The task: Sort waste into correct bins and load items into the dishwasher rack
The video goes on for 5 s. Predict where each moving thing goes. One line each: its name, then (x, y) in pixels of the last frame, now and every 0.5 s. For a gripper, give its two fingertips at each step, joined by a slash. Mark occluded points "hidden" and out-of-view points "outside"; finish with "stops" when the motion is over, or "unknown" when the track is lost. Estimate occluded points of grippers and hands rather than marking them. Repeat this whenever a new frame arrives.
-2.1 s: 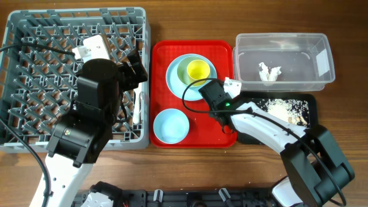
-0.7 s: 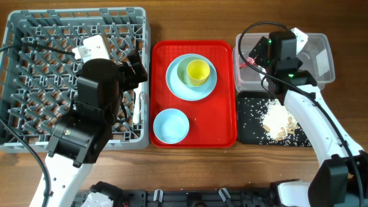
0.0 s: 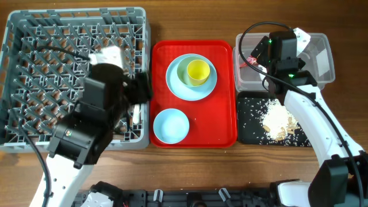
light blue bowl: (171, 126) hidden hidden hidden (163, 112) (143, 77) (122, 42) (113, 38) (109, 45) hidden hidden
robot's left gripper: (127, 76)/(149, 73) (183, 136)/(187, 136) (186, 131)/(191, 132) (187, 129)/(189, 130) (187, 131)/(187, 131) (193, 79)/(193, 79) (113, 29)/(113, 29) (109, 35)/(109, 34) (95, 45)/(88, 32) (79, 29)/(73, 13) (200, 64)/(200, 64)

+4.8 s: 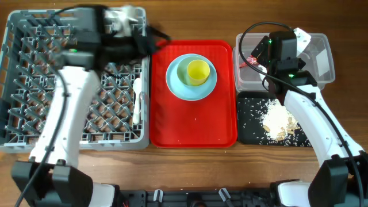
yellow cup: (198, 72) hidden (198, 72) (198, 72) hidden hidden (145, 56) (123, 76) (116, 77) (119, 81) (115, 84)
robot's left gripper: (153, 49)/(169, 40) (209, 71)/(216, 72) (199, 70)/(206, 71) (202, 70)/(210, 72) (204, 76)/(211, 79) (202, 69)/(202, 69) (141, 47)/(141, 47) (107, 74)/(107, 74) (111, 68)/(111, 68) (111, 72)/(111, 71) (91, 58)/(95, 44)

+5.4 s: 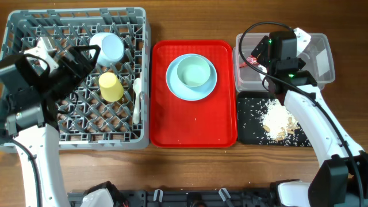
pale green bowl: (194, 72) (194, 72) (194, 72) (194, 72) (193, 72) (188, 75) (114, 106) (135, 106) (124, 110) stops
white plastic spoon: (137, 99) (137, 99) (137, 99) hidden (137, 99) (137, 99) (137, 99) (137, 99) (134, 105) stops
robot's left gripper: (86, 64)/(99, 49) (104, 77)/(107, 76) (108, 85)/(108, 85) (193, 73)/(203, 75) (206, 75)/(216, 80) (202, 80)/(202, 80) (128, 94)/(128, 94) (135, 94)/(135, 94) (124, 99)/(124, 99) (118, 93)/(118, 93) (113, 103)/(113, 103)

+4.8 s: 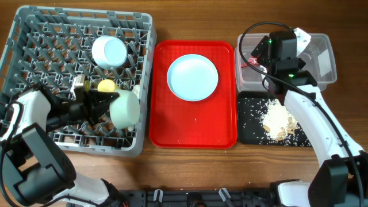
pale green bowl: (124, 109) hidden hidden (115, 126) (115, 126) (115, 126) (117, 125) (121, 125) stops
robot's left gripper: (118, 95)/(118, 95) (104, 113)/(106, 91) (114, 110)/(132, 100) (116, 133)/(116, 133) (98, 127)/(113, 118) (103, 103)/(126, 93) (138, 96)/(144, 95) (143, 92)/(143, 92) (145, 92)/(148, 92) (103, 118)/(133, 106) (102, 123)/(119, 109)

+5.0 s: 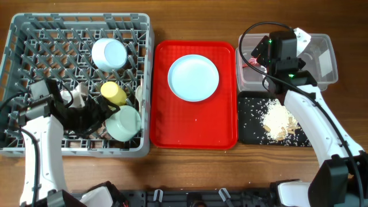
light blue plate: (193, 78) (193, 78) (193, 78) (193, 78) (193, 78) (193, 78) (193, 78) (187, 80) (187, 80) (187, 80) (205, 97)
robot's left gripper: (102, 123)/(119, 109) (107, 126)/(127, 112) (114, 123)/(122, 118) (109, 120)/(117, 115) (127, 112)/(128, 111) (128, 119)/(130, 119) (165, 74)/(174, 73) (170, 85)/(179, 84) (188, 83)/(198, 83) (187, 83)/(187, 83) (227, 118)/(227, 118)

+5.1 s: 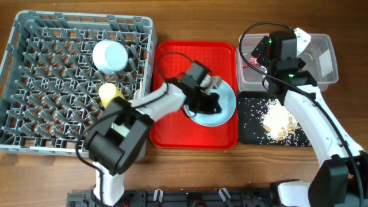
light blue plate: (210, 102) (210, 102) (178, 77) (147, 53) (100, 36) (62, 49) (95, 49) (101, 49) hidden hidden (103, 53)
robot's left gripper: (221, 111)/(221, 112) (175, 85)/(190, 89) (185, 97)/(192, 99) (171, 80)/(171, 80) (62, 48)/(62, 48) (53, 44)/(53, 44) (84, 41)/(84, 41) (103, 48)/(105, 49) (100, 55)/(130, 61) (71, 45)/(110, 36) (78, 55)/(115, 46)

